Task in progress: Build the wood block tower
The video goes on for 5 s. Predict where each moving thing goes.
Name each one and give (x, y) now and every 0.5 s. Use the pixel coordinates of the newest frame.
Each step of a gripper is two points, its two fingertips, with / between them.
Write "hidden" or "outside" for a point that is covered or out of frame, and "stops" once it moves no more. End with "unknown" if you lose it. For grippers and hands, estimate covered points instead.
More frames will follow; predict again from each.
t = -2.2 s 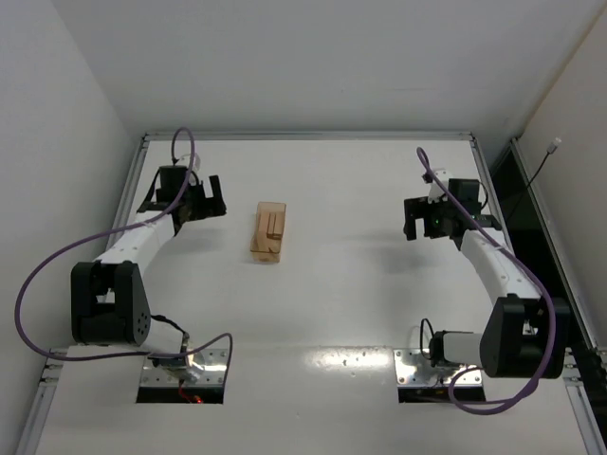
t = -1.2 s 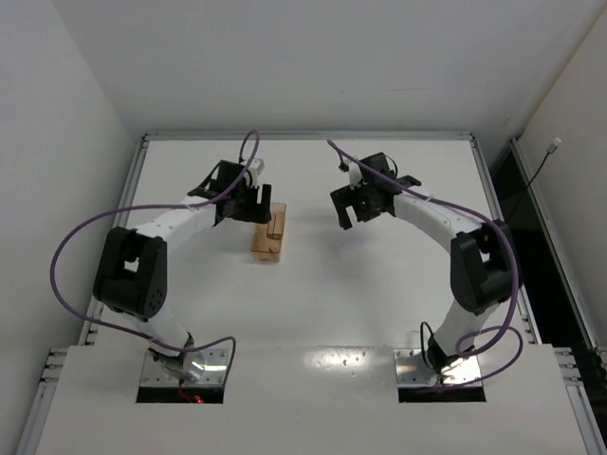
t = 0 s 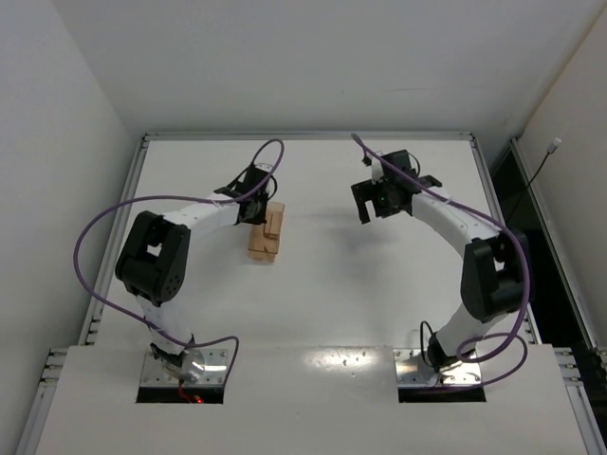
translucent amber plastic box: (267, 231) (259, 222) (272, 218) (270, 217) (272, 213) (270, 207) (266, 203) (261, 205) (259, 205) (205, 170) (179, 177)
wood block: (268, 225) hidden (272, 213) (272, 215) (275, 216) hidden hidden hidden (304, 235) stops
wood block: (276, 225) hidden hidden hidden hidden hidden (324, 228) stops
wood block: (258, 242) (254, 239) hidden hidden hidden hidden hidden hidden (295, 257) stops
wood block: (270, 243) (266, 241) hidden hidden hidden hidden (309, 270) stops
wood block: (266, 239) hidden hidden hidden hidden hidden hidden (322, 250) stops
wood block: (272, 242) hidden hidden hidden hidden hidden (330, 255) stops
robot's left gripper: (257, 218)/(257, 218) (252, 208)/(252, 208) (276, 204)/(276, 204) (281, 203)/(281, 203) (287, 201)/(287, 201) (282, 194)/(282, 194) (279, 186)/(279, 186) (266, 174)/(266, 174) (254, 186)/(254, 186) (198, 155)/(198, 155) (166, 166)/(166, 166)
robot's right gripper: (361, 217)/(388, 208) (396, 209)/(425, 206) (410, 209)/(439, 208) (411, 213)/(440, 213) (411, 212)/(440, 212) (409, 213)/(437, 214) (409, 213)/(437, 213) (405, 214)/(433, 214) (398, 215)/(425, 214) (389, 217)/(413, 215) (386, 218)/(408, 215)

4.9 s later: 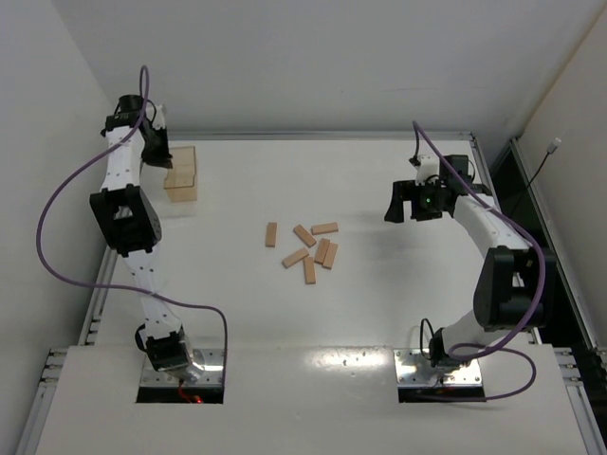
translucent amber plastic box: (181, 173) (169, 188) (165, 189) stops
wood block: (324, 228) (324, 228) (324, 228) (324, 228) (324, 228) (324, 228) (324, 229) (324, 230) (325, 235) (319, 277) (317, 250)
wood block: (309, 270) (309, 270) (309, 270) (309, 270) (309, 270) (309, 270) (309, 270) (309, 270) (309, 271) (305, 300) (304, 304)
wood block: (322, 250) (322, 250) (322, 250) (322, 250) (322, 250) (322, 250) (322, 250) (322, 250) (322, 253) (322, 298) (322, 303)
wood block: (330, 255) (330, 255) (330, 255) (330, 255) (330, 255) (330, 255) (330, 255) (330, 255) (330, 256) (335, 296) (336, 302)
robot's left gripper: (173, 165)/(173, 165) (162, 177)/(165, 177) (150, 169)/(168, 167) (202, 111)/(234, 118) (213, 170)/(242, 173) (214, 168)/(242, 170) (209, 168)/(237, 168) stops
robot's right gripper: (386, 218)/(409, 215) (385, 218)/(407, 215) (384, 220)/(406, 216) (354, 226)/(375, 213) (330, 224)/(343, 201) (329, 236)/(331, 216) (324, 229)/(325, 214) (320, 235)/(319, 229) (321, 239)/(320, 235) (313, 283)/(312, 279) (312, 241)/(315, 238)

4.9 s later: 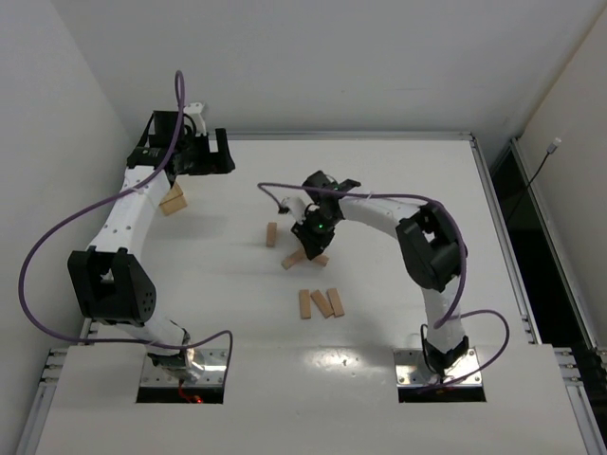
wood block: hidden (302, 237) (302, 237) (302, 237) (300, 238) (300, 238) (300, 238) (300, 239) (301, 238) (317, 240) (325, 236)
wood block: (317, 257) (320, 222) (325, 234) (324, 242) stops
robot's left gripper: (206, 166)/(234, 165) (206, 166)/(234, 165) (205, 167)/(233, 166) (204, 167)/(232, 166) (206, 186)/(234, 185) (239, 223)/(262, 225) (282, 231)/(299, 234) (292, 238)/(306, 240) (298, 237)/(303, 238) (316, 240)/(320, 240) (326, 237)/(331, 238)
robot's right gripper: (309, 256)/(311, 253) (316, 217)/(320, 216) (321, 231)/(326, 231) (320, 239)/(326, 239) (306, 229)/(326, 227) (343, 182)/(366, 178) (390, 186)/(413, 185) (389, 191)/(410, 190) (380, 201)/(398, 200) (375, 215)/(392, 215) (378, 213)/(395, 214)

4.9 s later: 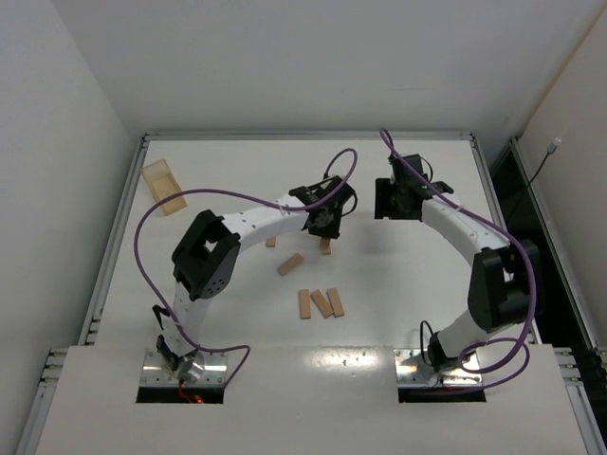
robot's left gripper: (327, 235)/(332, 236) (324, 241)/(328, 242) (317, 242)/(336, 246) (327, 242)/(331, 243) (315, 238)/(320, 239) (314, 238)/(319, 238) (306, 237)/(330, 239) (312, 206)/(340, 212) (233, 163)/(264, 162) (202, 173)/(228, 167) (199, 172)/(223, 164)
robot's right gripper: (377, 214)/(394, 215) (380, 213)/(396, 214) (378, 214)/(394, 215) (380, 213)/(395, 214) (379, 212)/(393, 213) (378, 212)/(392, 214) (377, 212)/(392, 214) (373, 218)/(394, 217) (332, 244)/(339, 233) (317, 270)/(317, 268) (315, 264)/(315, 262)

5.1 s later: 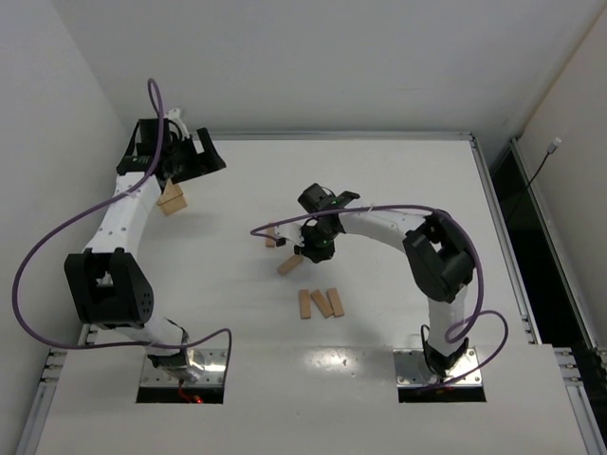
robot's left gripper: (201, 172)/(224, 165) (202, 175)/(225, 167) (204, 174)/(226, 167) (204, 174)/(226, 166) (204, 174)/(226, 166) (205, 172)/(226, 165) (205, 172)/(226, 165) (204, 172)/(225, 165) (206, 172)/(225, 166) (244, 184)/(244, 184) (280, 225)/(280, 225)
robot's right gripper: (313, 262)/(313, 260) (315, 267)/(315, 263) (314, 267)/(313, 259) (314, 268)/(313, 257) (314, 269)/(313, 257) (314, 268)/(312, 255) (315, 269)/(313, 255) (315, 265)/(313, 251) (318, 267)/(318, 267) (333, 241)/(333, 241) (336, 224)/(336, 224)

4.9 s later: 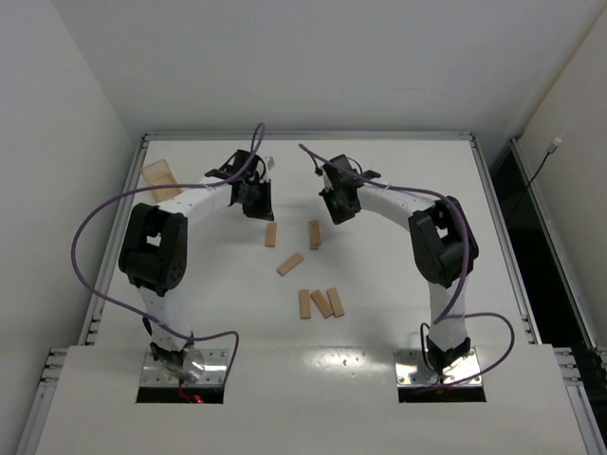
robot's left gripper: (275, 219)/(275, 219) (299, 237)/(300, 237) (302, 226)/(307, 227) (302, 222)/(309, 224) (301, 222)/(310, 224) (290, 226)/(290, 226) (286, 228)/(286, 228) stops
robot's right gripper: (335, 222)/(335, 222) (374, 215)/(374, 215) (376, 218)/(376, 218) (373, 219)/(373, 219) (371, 219)/(372, 219) (357, 227)/(357, 227) (332, 243)/(332, 243) (325, 243)/(326, 243) (323, 243)/(325, 242) (322, 242)/(326, 242) (326, 238)/(328, 238)

